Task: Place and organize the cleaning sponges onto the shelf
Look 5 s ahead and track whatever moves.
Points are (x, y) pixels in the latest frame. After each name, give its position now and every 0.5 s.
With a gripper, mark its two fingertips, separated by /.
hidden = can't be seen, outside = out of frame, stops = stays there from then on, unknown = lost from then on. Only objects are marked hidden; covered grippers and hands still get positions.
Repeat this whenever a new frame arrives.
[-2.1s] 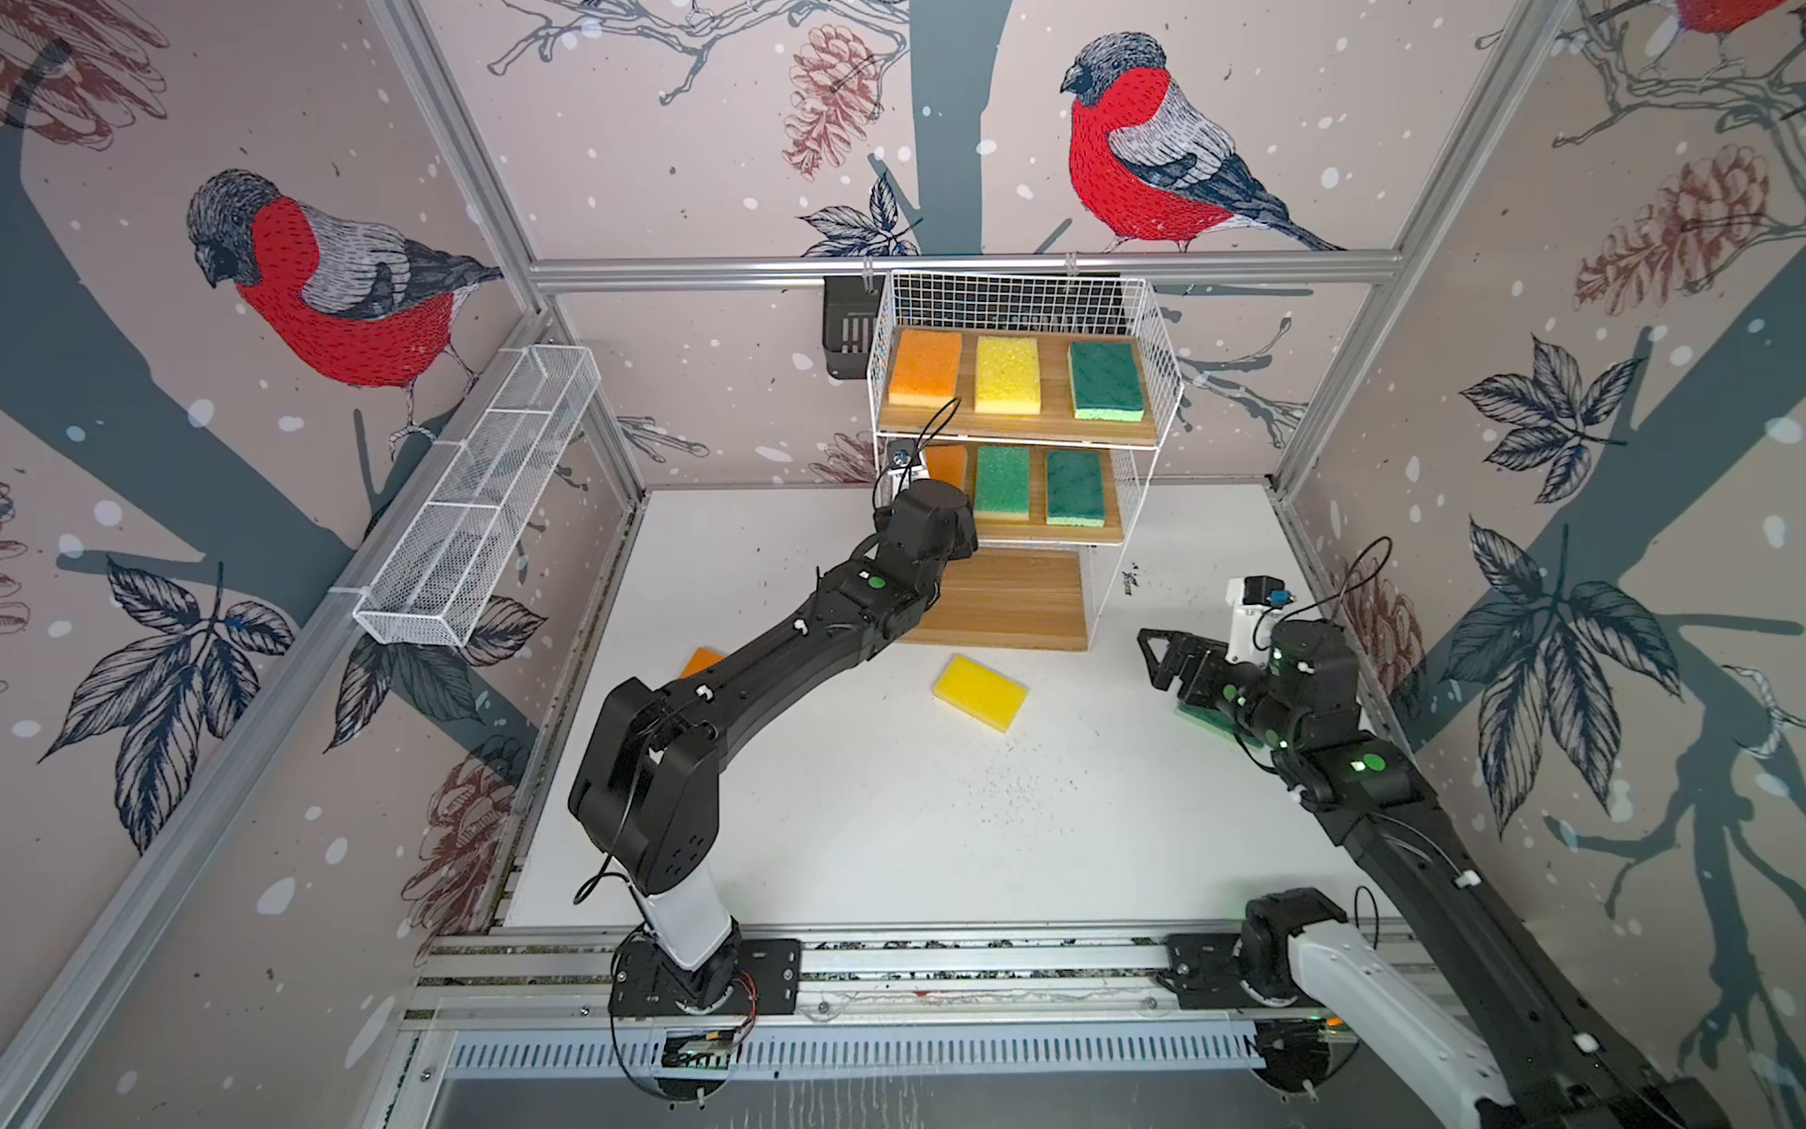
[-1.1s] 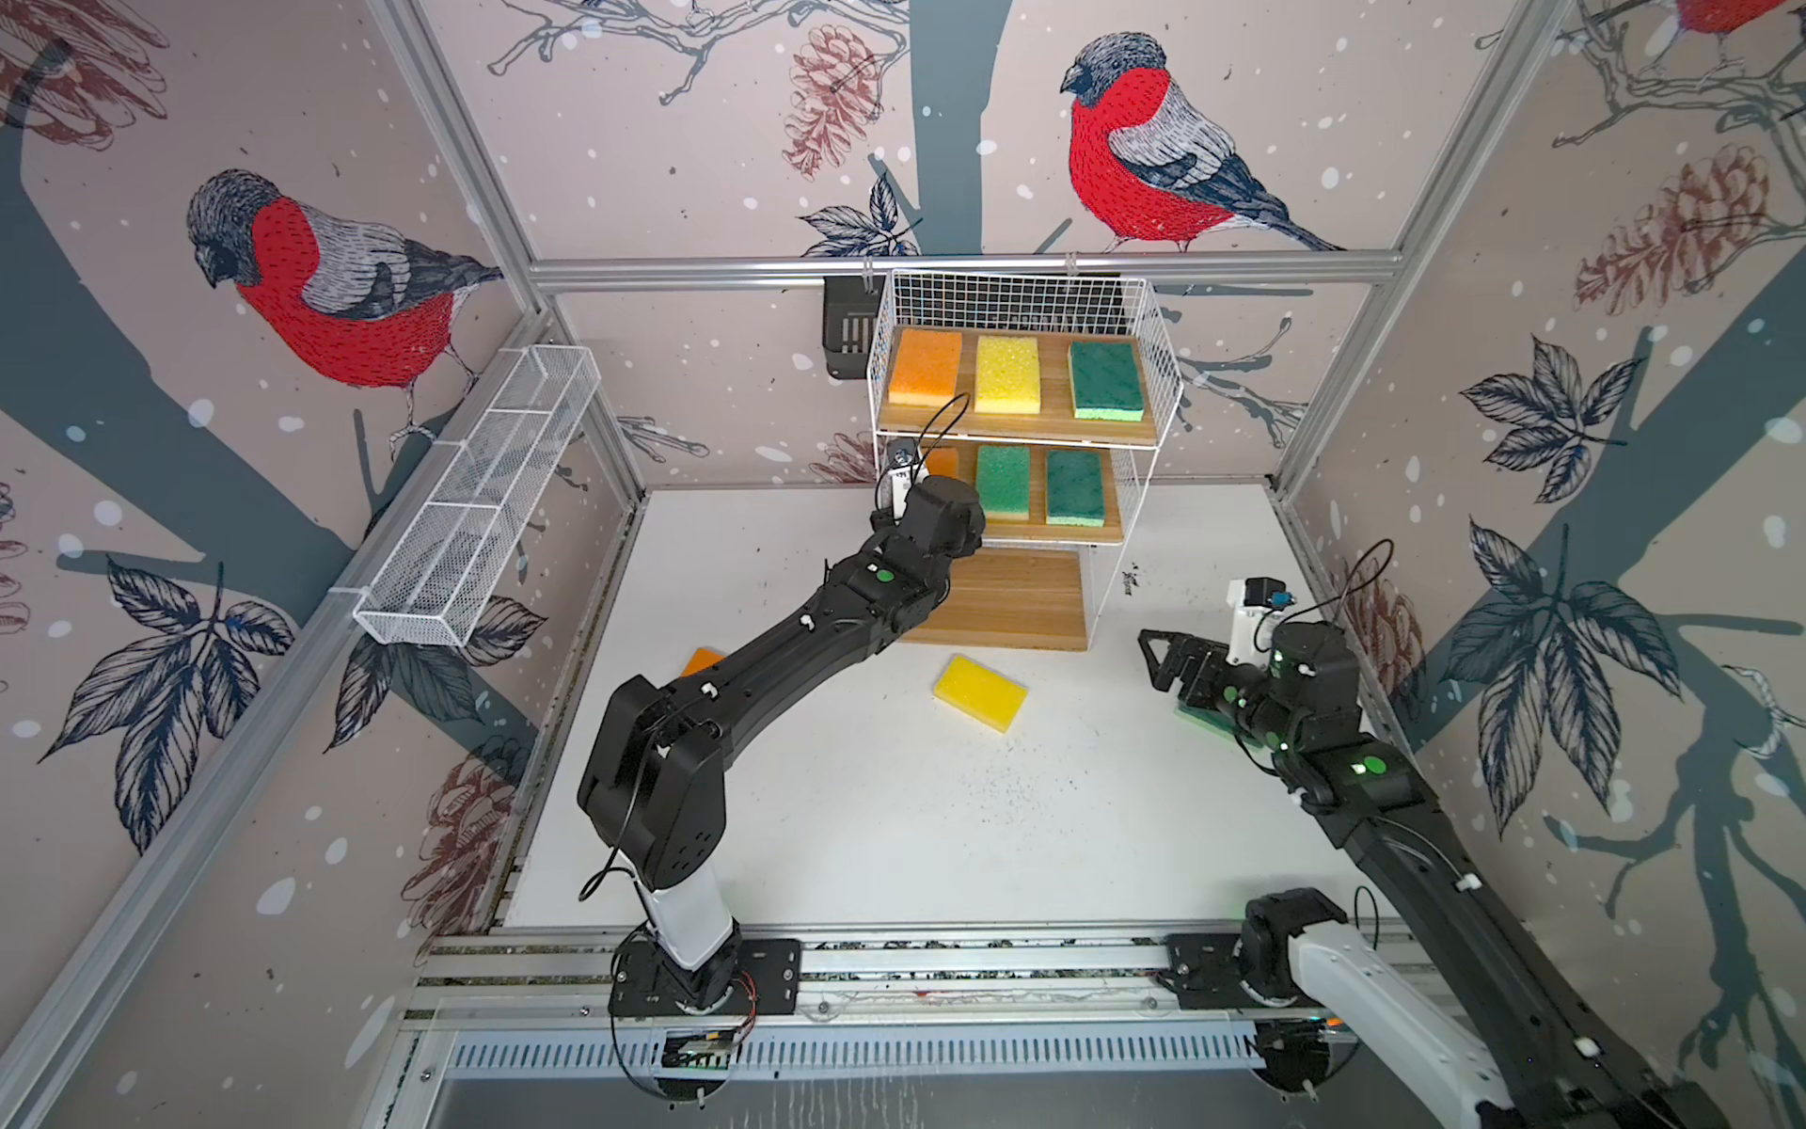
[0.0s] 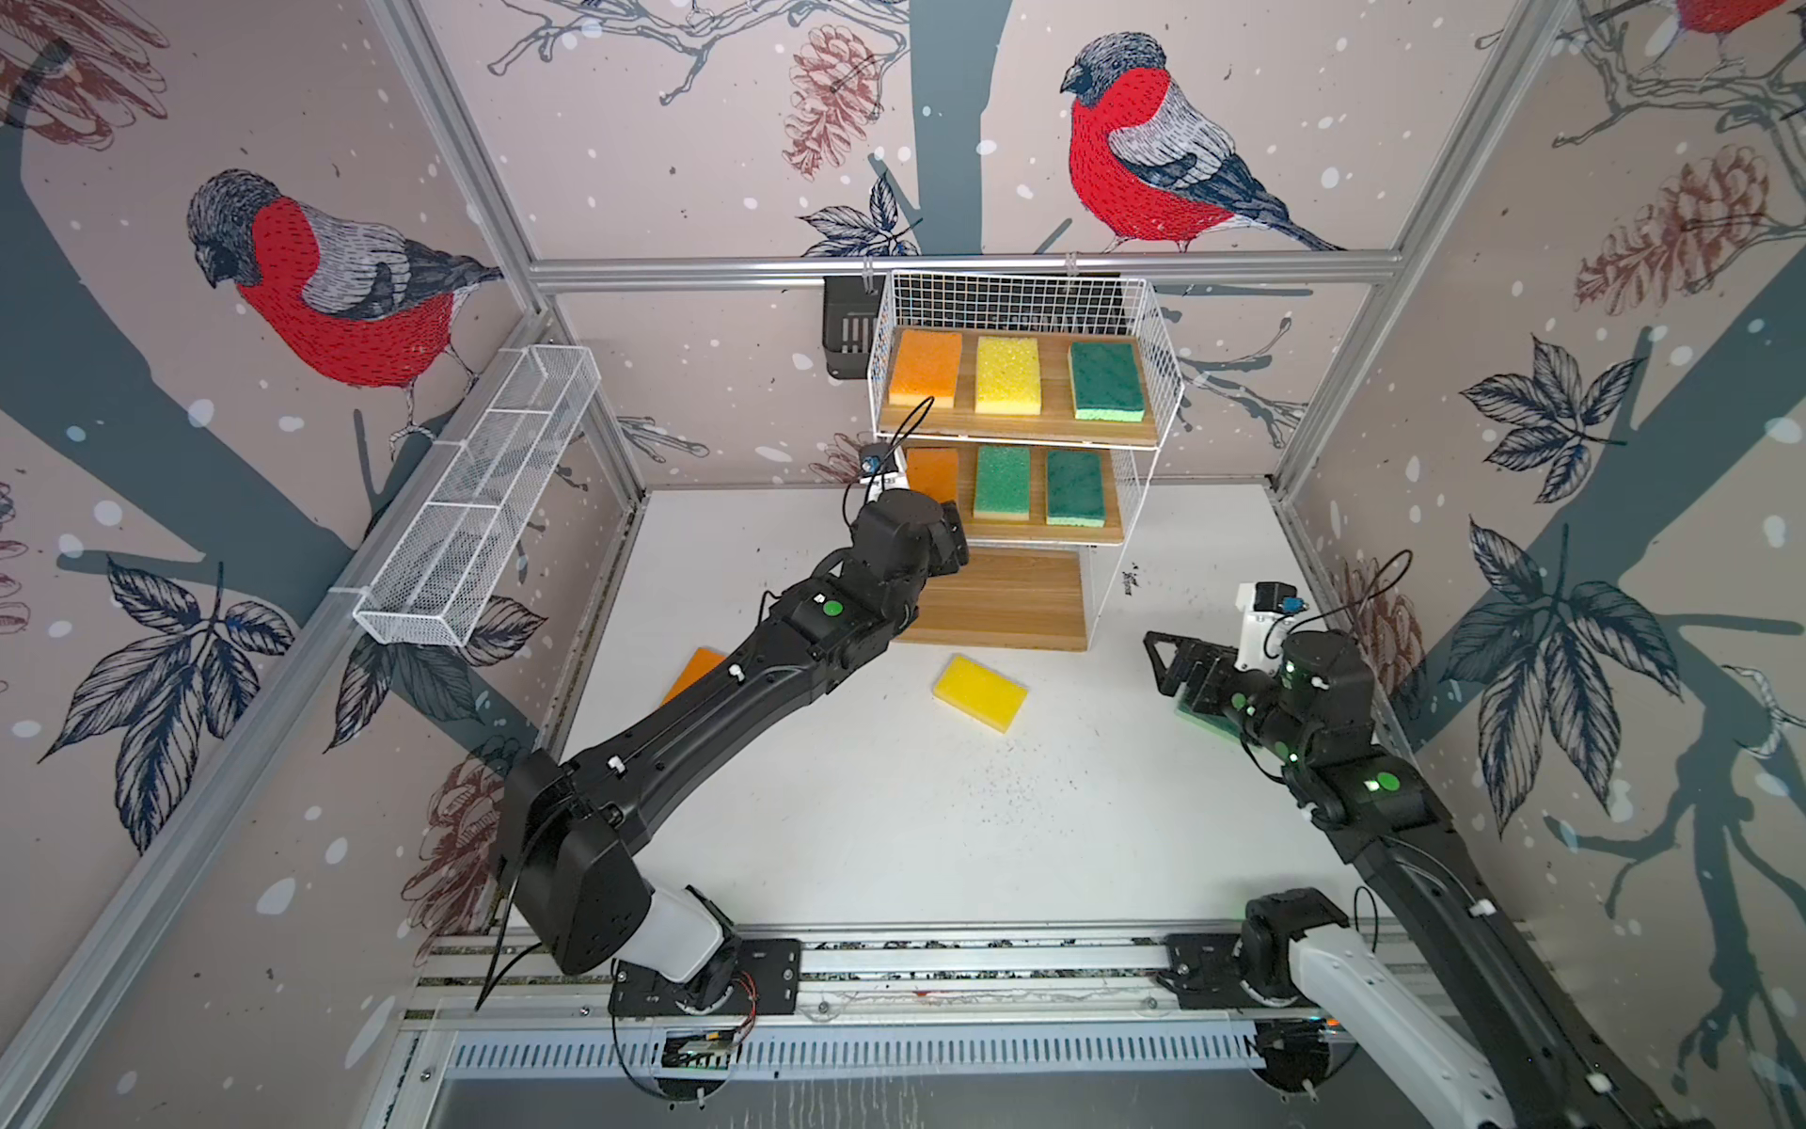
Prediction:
robot's left gripper: (897, 516)/(953, 506) (909, 532)/(930, 529) (923, 532)/(935, 530) (922, 526)/(934, 524) (924, 522)/(935, 520) (938, 531)/(950, 529) (939, 526)/(950, 524) (934, 522)/(945, 519) stops

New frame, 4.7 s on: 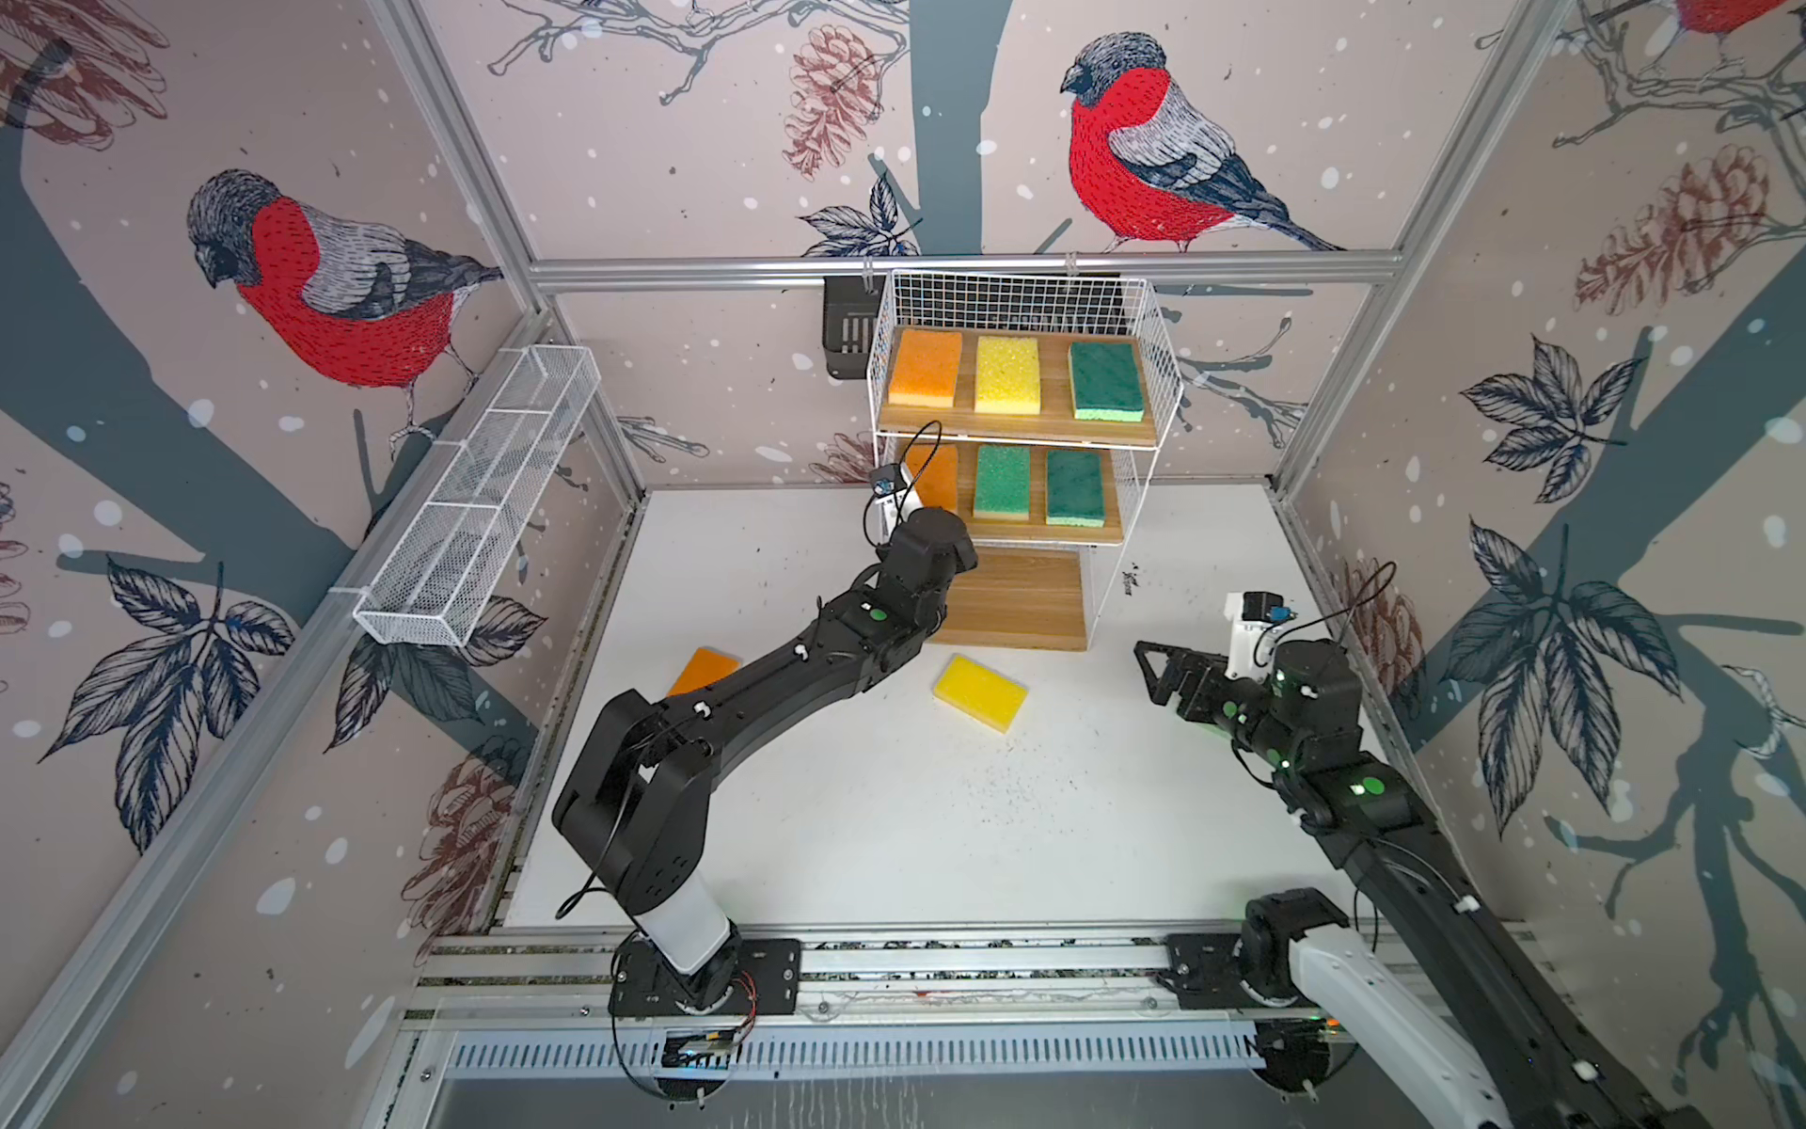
robot's left gripper: (931, 515)/(943, 511) (926, 514)/(938, 510) (923, 513)/(935, 508) (922, 511)/(934, 506) (914, 523)/(927, 517) (891, 547)/(911, 540) (865, 585)/(891, 578) (860, 617)/(892, 615) (844, 643)/(884, 640) (839, 656)/(890, 650) (827, 667)/(873, 659)
robot's right gripper: (1137, 647)/(1192, 656) (1136, 649)/(1191, 659) (1136, 649)/(1190, 659) (1136, 649)/(1190, 659) (1135, 649)/(1189, 660) (1145, 646)/(1201, 664) (1161, 652)/(1217, 680) (1204, 629)/(1263, 669) (1269, 636)/(1323, 687) (1269, 641)/(1317, 683) (1279, 665)/(1303, 688)

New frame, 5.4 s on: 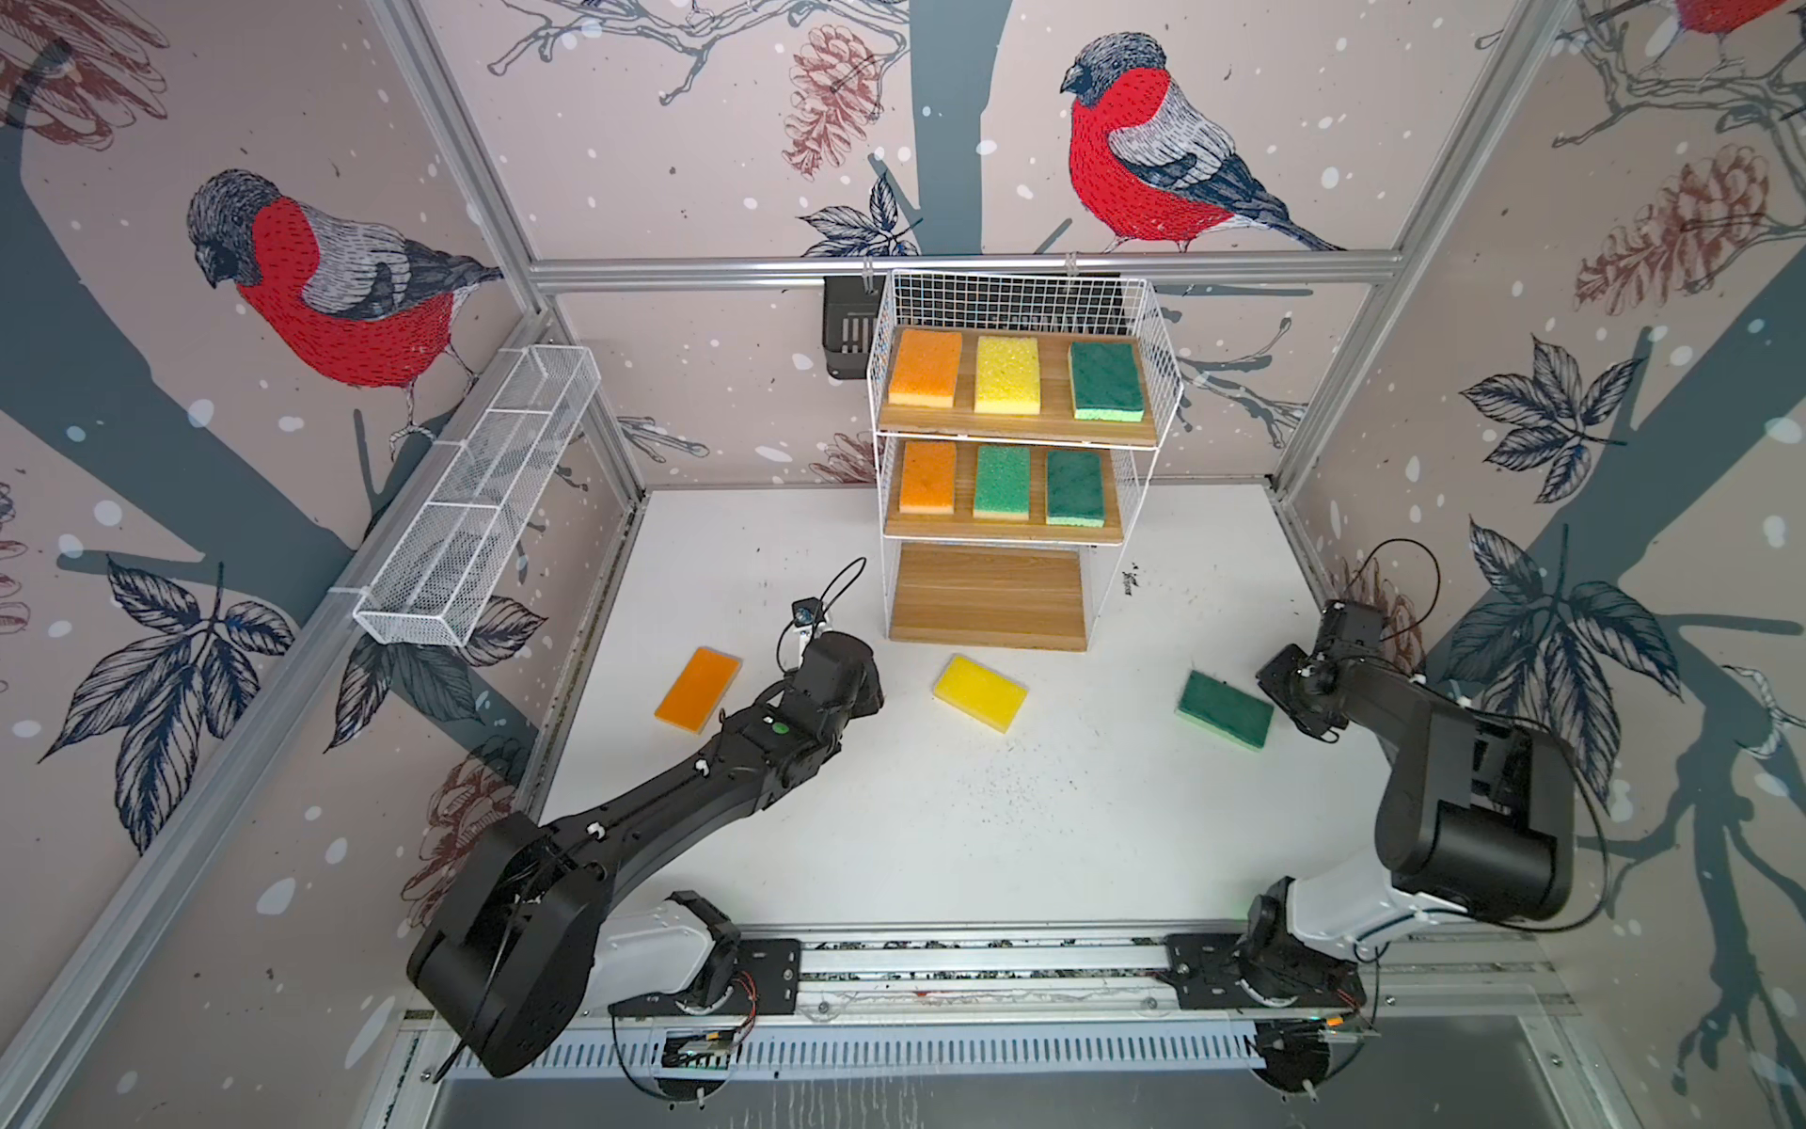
dark green sponge: (1225, 708) (1216, 708) (1188, 706) (1142, 706) (1110, 704) (1094, 702) (1091, 703) (1089, 703) (1086, 703) hidden hidden
robot's left gripper: (825, 670)/(869, 661) (821, 669)/(864, 658) (814, 668)/(856, 655) (807, 669)/(849, 654) (809, 672)/(849, 657) (806, 675)/(846, 660) (801, 678)/(843, 663) (791, 685)/(834, 669) stops
robot's right gripper: (1269, 681)/(1287, 699) (1258, 692)/(1272, 705) (1230, 697)/(1243, 708) (1177, 700)/(1190, 711) (1142, 722)/(1156, 732) (1122, 728)/(1149, 745) (1102, 737)/(1152, 763) (1066, 722)/(1123, 744) stops

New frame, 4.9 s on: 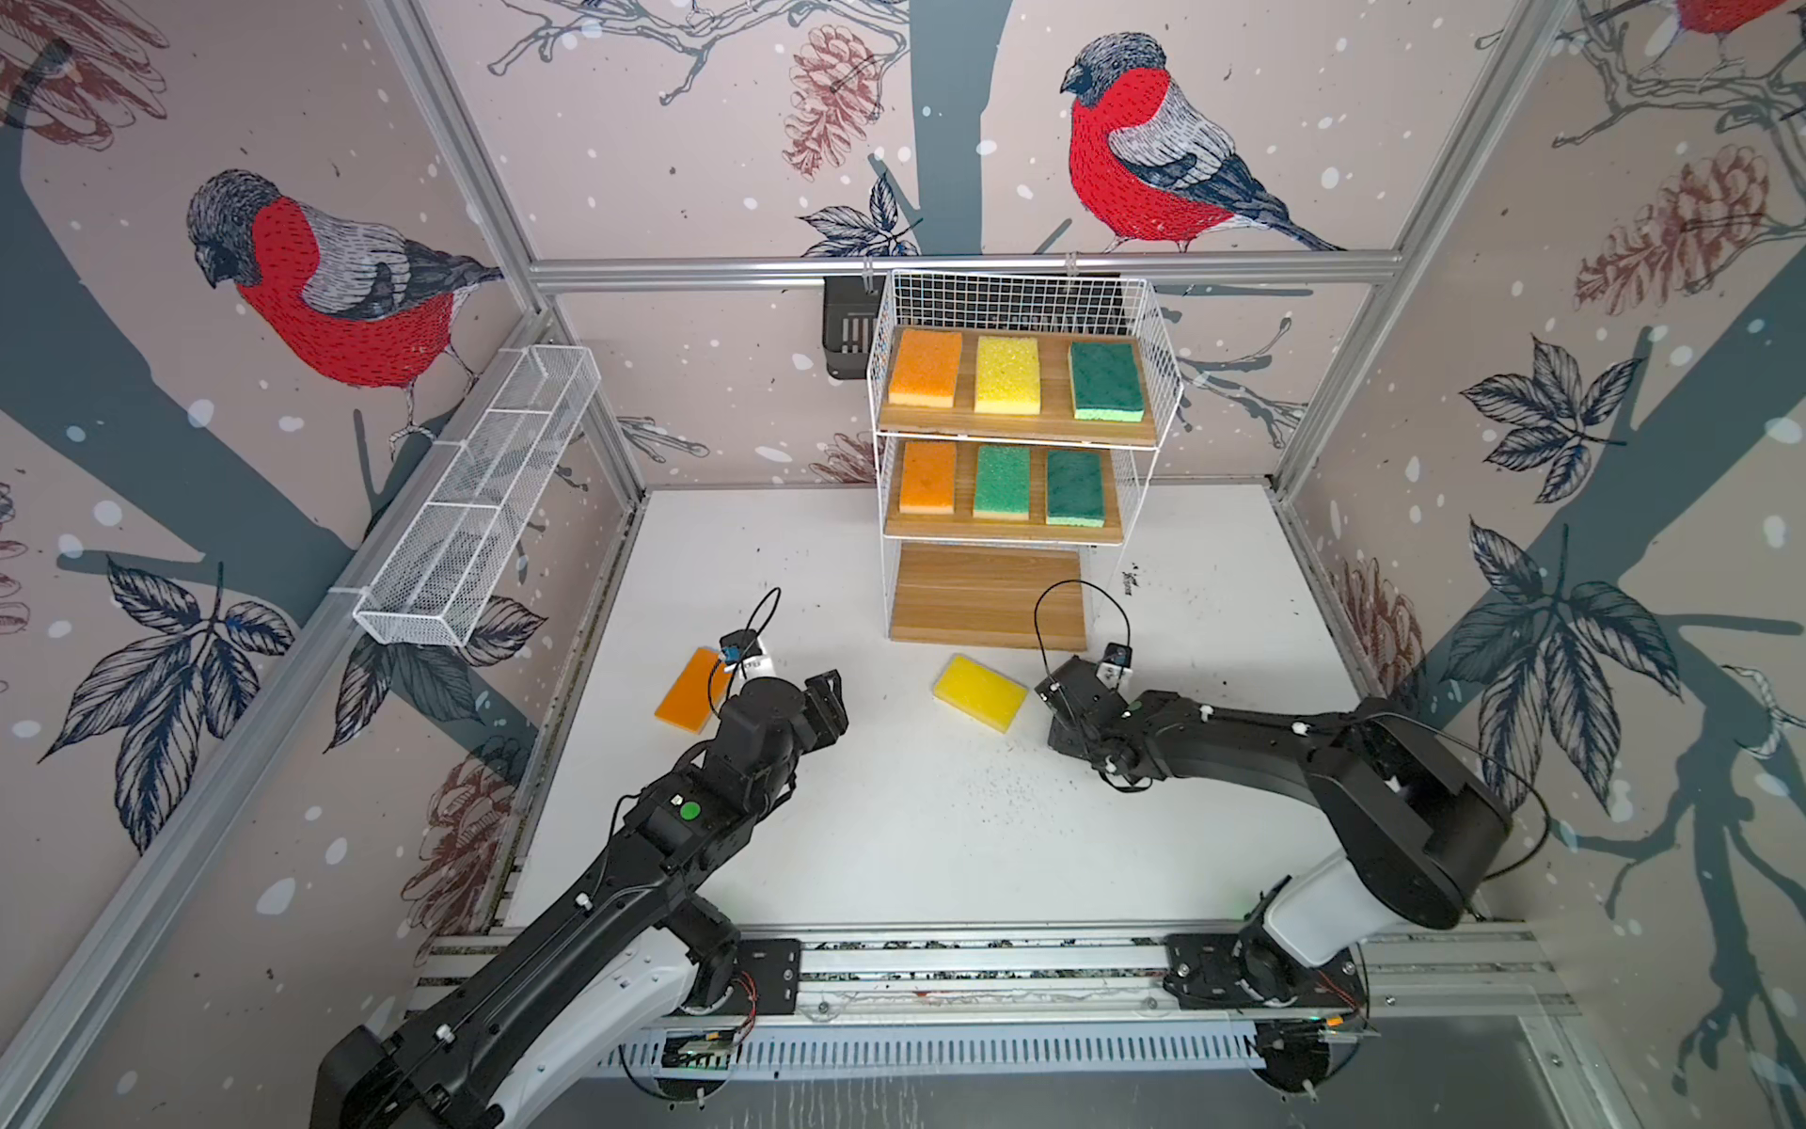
robot's right gripper: (1065, 724)/(1121, 738) (1075, 725)/(1124, 736) (1075, 729)/(1125, 737) (1042, 721)/(1092, 725) (1017, 683)/(1066, 686) (1015, 649)/(1062, 653) (1021, 639)/(1068, 643) (1020, 627)/(1066, 632) stops

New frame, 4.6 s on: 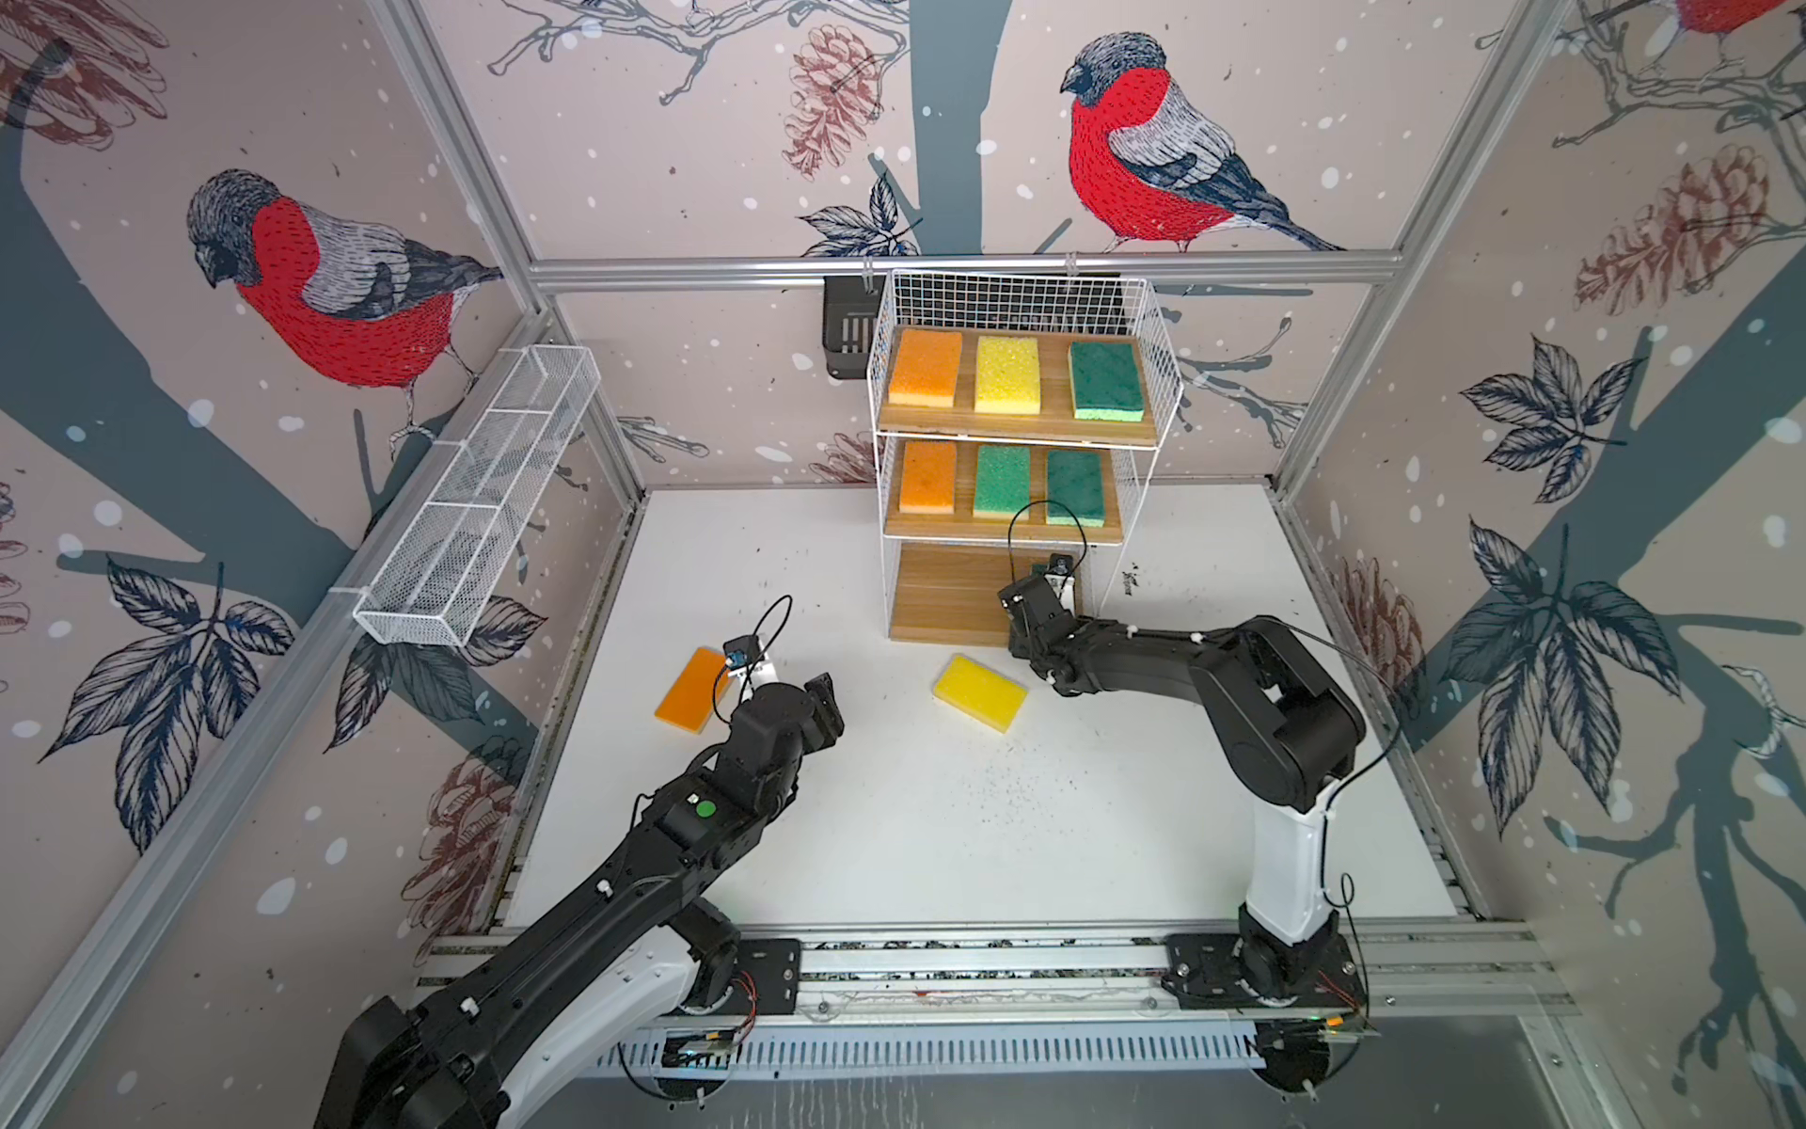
robot's right gripper: (1026, 621)/(1071, 627) (1026, 620)/(1074, 626) (1026, 622)/(1076, 627) (1027, 623)/(1079, 628) (1023, 623)/(1074, 628) (1038, 647)/(1064, 650) (1060, 671)/(1070, 674) (1059, 667)/(1067, 670) (1063, 668)/(1070, 672) (1065, 670)/(1066, 671) (1058, 654)/(1059, 656)

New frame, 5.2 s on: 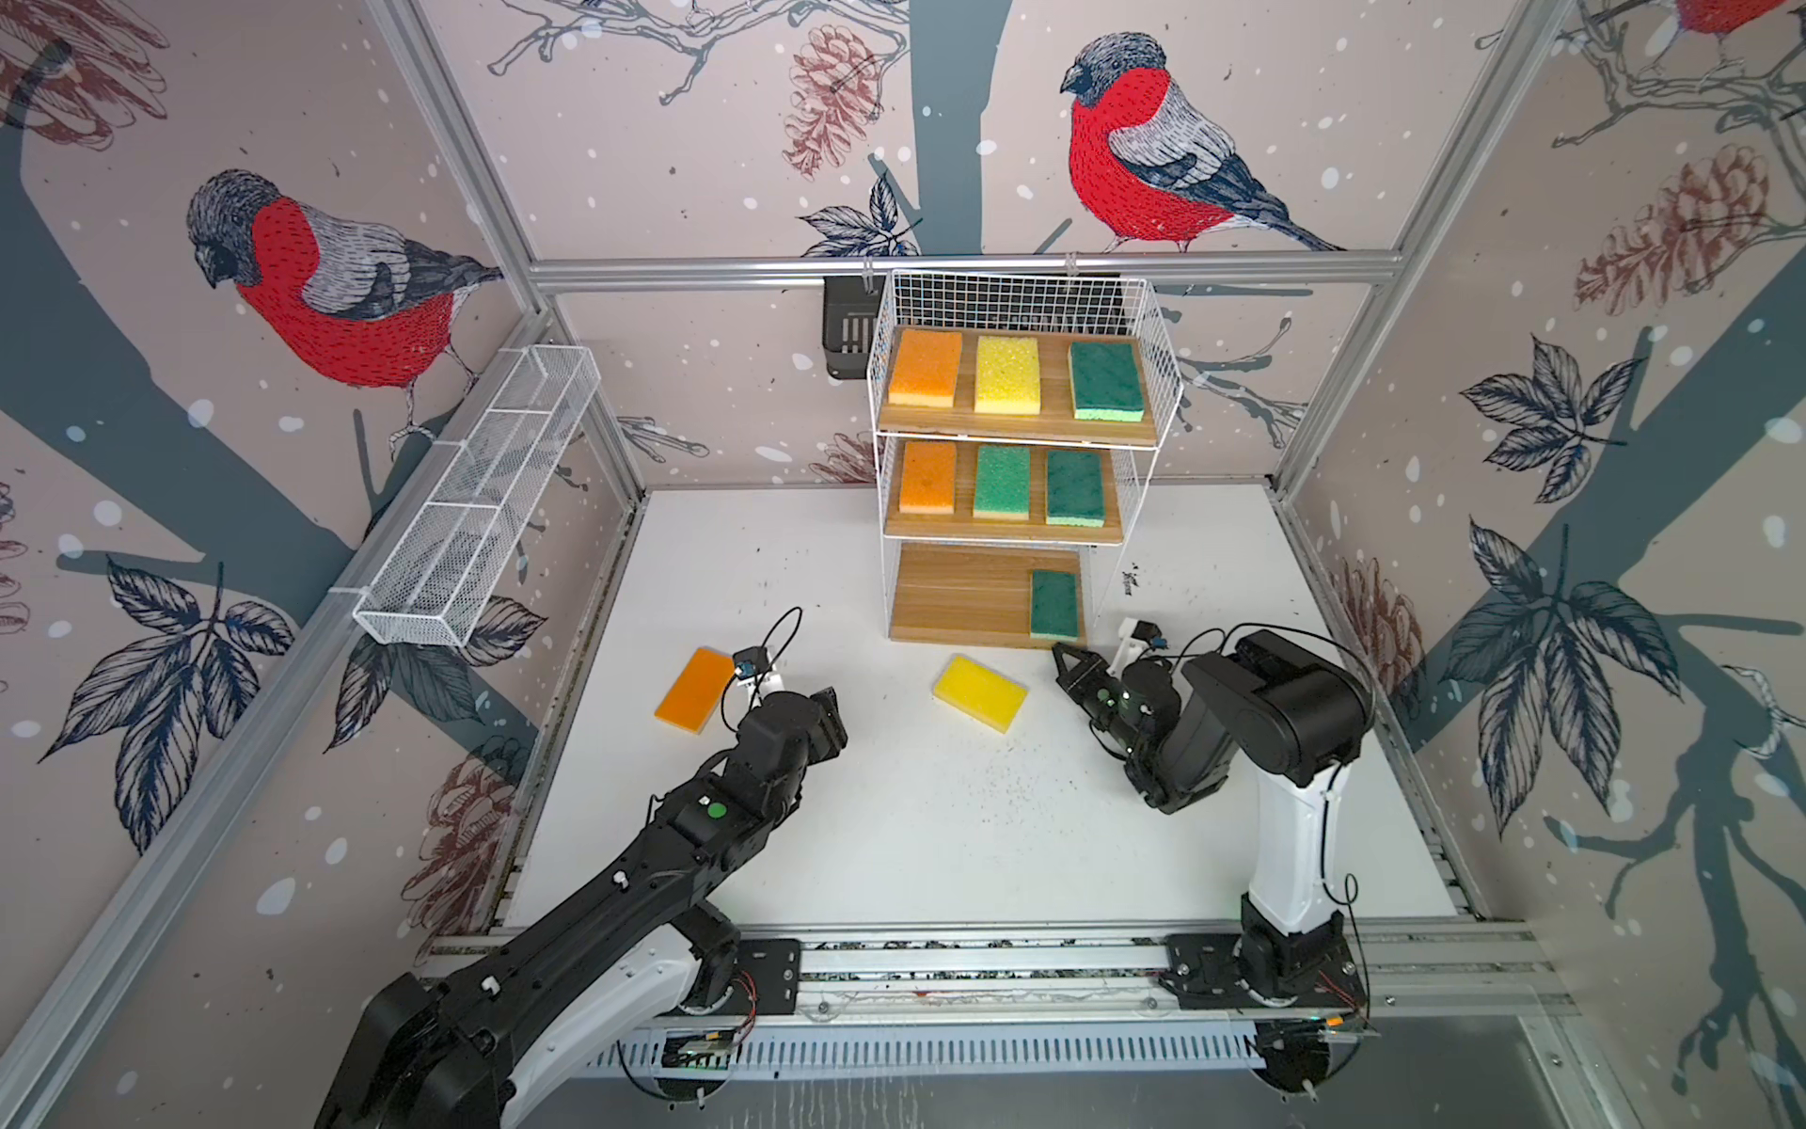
robot's right gripper: (1054, 648)/(1055, 649) (1050, 642)/(1051, 644) (1050, 638)/(1051, 639) (1054, 635)/(1055, 637) (1056, 635)/(1056, 637) (1040, 644)/(1045, 651) (1026, 636)/(1046, 647) (1020, 664)/(1042, 671) (1005, 684)/(1025, 688) (986, 700)/(1009, 702) (949, 715)/(988, 709)

